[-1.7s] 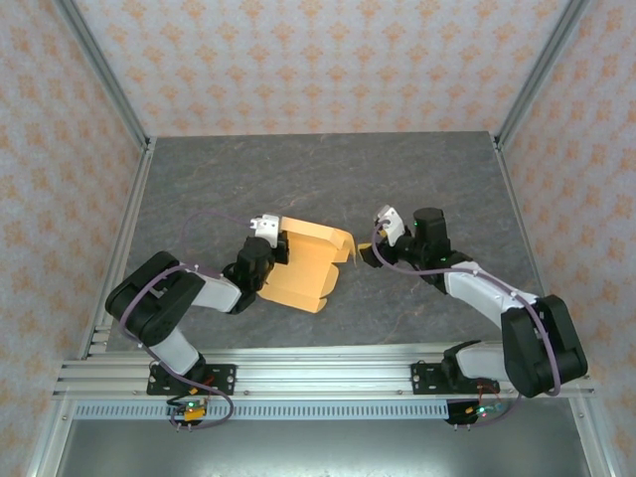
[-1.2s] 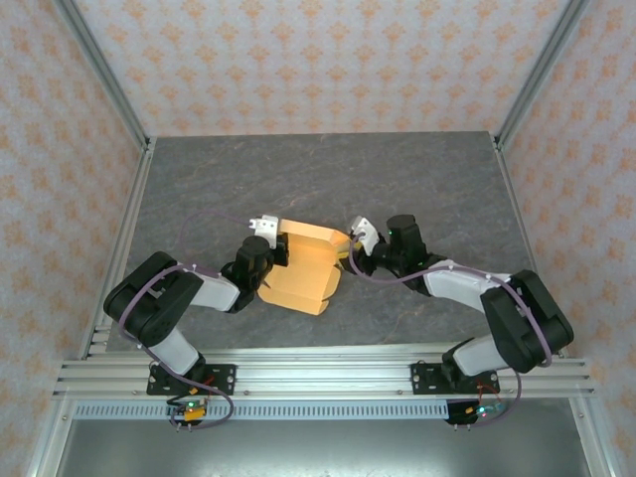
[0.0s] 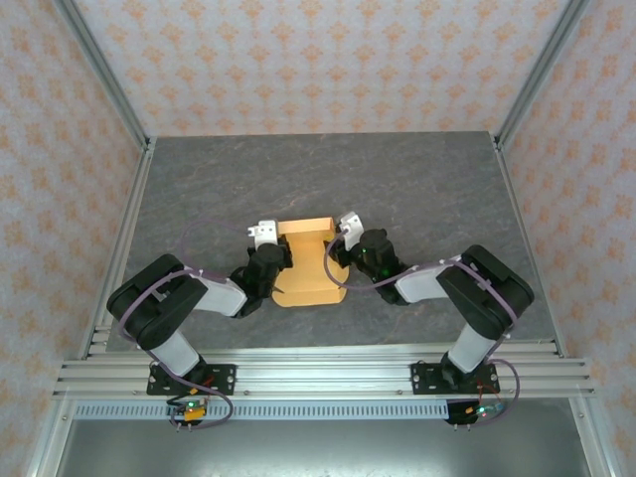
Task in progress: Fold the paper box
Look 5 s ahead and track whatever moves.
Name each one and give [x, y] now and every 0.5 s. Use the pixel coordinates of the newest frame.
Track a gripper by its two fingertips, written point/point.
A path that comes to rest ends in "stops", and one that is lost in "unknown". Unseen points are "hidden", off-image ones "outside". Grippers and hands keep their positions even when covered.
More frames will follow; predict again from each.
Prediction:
orange paper box: [307, 261] [314, 258] [313, 267] [313, 272] [314, 273] [315, 272] [317, 271] [320, 270] [322, 270] [328, 268] [331, 266]
robot's left gripper: [278, 234]/[279, 234] [280, 241]/[290, 240] [256, 228]/[281, 223] [270, 238]/[295, 235] [286, 232]/[307, 233] [289, 233]/[310, 234] [294, 233]/[314, 233] stops
robot's right gripper: [326, 237]/[336, 230] [334, 228]/[339, 226] [337, 231]/[341, 229] [319, 245]/[324, 241] [320, 248]/[330, 241] [326, 235]/[334, 231] [334, 235]/[339, 234] [332, 241]/[345, 238] [331, 236]/[342, 234] [343, 236]/[354, 236] [338, 241]/[356, 235]

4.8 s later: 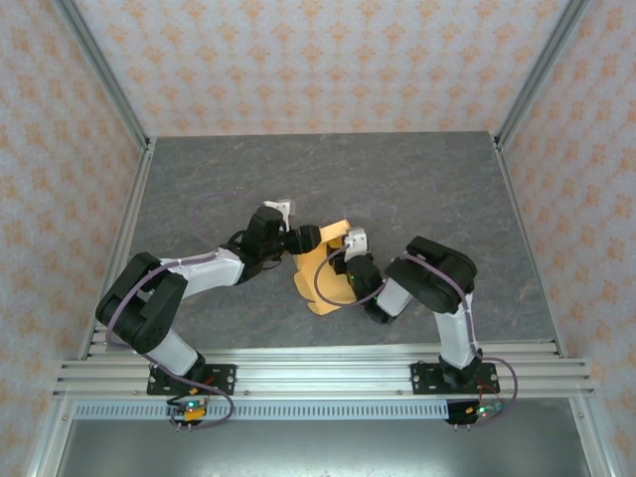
orange paper box: [331, 266] [331, 266] [330, 266] [330, 266] [330, 266] [332, 268] [338, 274] [337, 268] [334, 249] [338, 242] [337, 242]
robot's left gripper: [298, 234]/[318, 233] [295, 234]/[316, 233] [290, 223]/[320, 226] [317, 183]/[346, 200] [341, 213]/[365, 235] [335, 224]/[354, 242] [340, 230]/[349, 239] [330, 225]/[340, 230] [309, 209]/[321, 210] [312, 209]/[323, 207] [310, 222]/[321, 220]
robot's right gripper: [333, 240]/[351, 236] [345, 238]/[363, 232] [358, 224]/[378, 222] [392, 209]/[413, 215] [395, 210]/[416, 217] [392, 210]/[413, 216] [389, 213]/[410, 218] [378, 219]/[398, 223] [377, 203]/[397, 213] [364, 241]/[377, 249] [365, 230]/[370, 232]

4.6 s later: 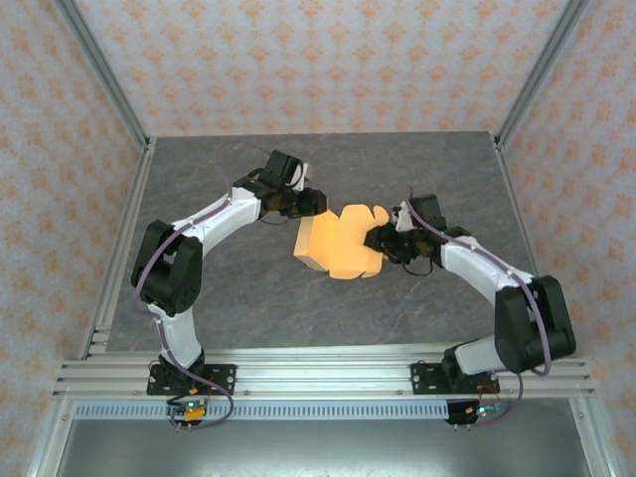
orange paper box: [340, 241] [337, 243] [335, 244] [340, 245] [341, 251] [328, 264] [326, 262] [326, 261] [326, 260] [318, 247] [322, 241]
robot's left gripper: [313, 209]/[324, 207] [310, 224]/[320, 221] [303, 230]/[312, 223] [303, 224]/[324, 212] [267, 229]/[291, 217] [260, 246]/[284, 239] [277, 233]/[304, 239] [287, 219]/[311, 228] [298, 223]/[311, 230] [296, 222]/[305, 224] [294, 224]/[304, 224]
robot's right gripper: [364, 243]/[374, 250] [365, 224]/[369, 225] [359, 217]/[359, 217] [357, 214]/[357, 214] [340, 212]/[340, 212] [319, 220]/[319, 205] [354, 227]/[369, 212] [352, 257]/[373, 244] [351, 260]/[365, 253] [338, 231]/[344, 228] [333, 219]/[349, 208]

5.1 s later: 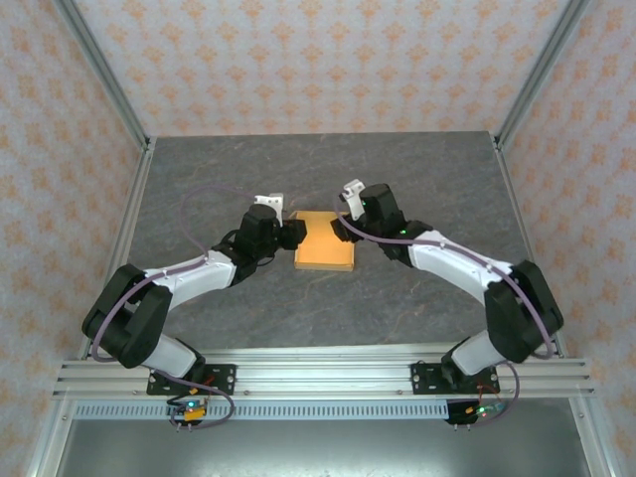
robot's left gripper: [294, 224]/[303, 224] [293, 226]/[302, 226] [296, 231]/[306, 228] [296, 240]/[305, 237] [280, 252]/[299, 246] [242, 228]/[269, 217] [274, 212]/[299, 207] [282, 247]/[303, 248] [290, 248]/[303, 248] [295, 246]/[302, 244] [293, 246]/[297, 243]
robot's right gripper: [337, 221]/[354, 210] [346, 228]/[359, 224] [342, 229]/[351, 227] [344, 239]/[352, 238] [346, 246]/[360, 242] [353, 231]/[378, 222] [347, 211]/[371, 206] [354, 247]/[376, 240] [354, 240]/[377, 236] [346, 236]/[361, 247] [342, 239]/[355, 253]

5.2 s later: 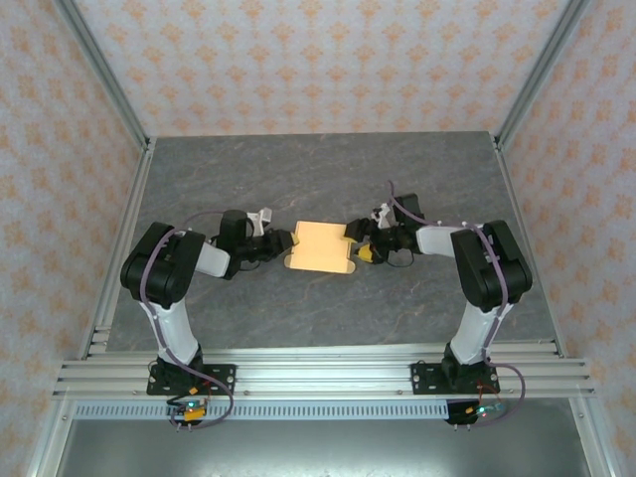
orange paper box: [321, 247] [318, 242] [316, 239] [325, 235] [334, 243] [339, 246] [340, 243] [338, 242] [337, 242] [331, 242] [328, 244]
robot's left gripper: [293, 244]/[296, 242] [289, 242]/[292, 239] [283, 241]/[288, 237] [270, 220]/[291, 231] [288, 249]/[303, 278] [303, 257]/[312, 283] [307, 249]/[315, 271] [307, 239]/[317, 261] [309, 242]/[316, 260] [312, 239]/[320, 261] [309, 243]/[314, 257]
robot's right gripper: [341, 238]/[354, 252] [337, 233]/[348, 248] [331, 230]/[335, 240] [341, 226]/[345, 237] [351, 234]/[356, 247] [352, 238]/[357, 250] [355, 234]/[359, 247] [352, 237]/[357, 249] [349, 234]/[353, 247] [344, 234]/[349, 247] [342, 231]/[351, 252]

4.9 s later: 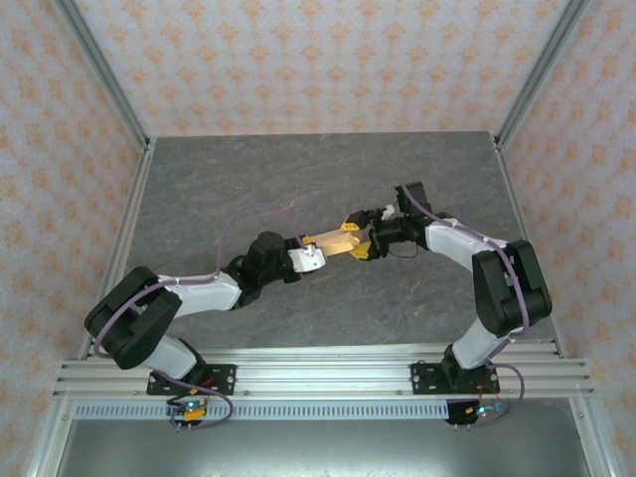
orange paper box: [328, 244] [326, 241] [328, 257] [329, 257] [329, 255] [330, 251] [330, 248] [328, 249] stops
robot's left gripper: [311, 242]/[316, 257] [308, 240]/[312, 254] [311, 252]/[312, 268] [309, 249]/[311, 267] [310, 248]/[312, 265] [313, 244]/[316, 260] [314, 242]/[319, 258] [299, 218]/[320, 246] [274, 222]/[296, 228] [279, 232]/[302, 239] [290, 238]/[300, 241]
robot's right gripper: [341, 230]/[349, 249] [362, 224]/[379, 238] [380, 244]/[402, 246] [358, 249]/[374, 243] [355, 244]/[363, 240] [357, 237]/[360, 236] stops

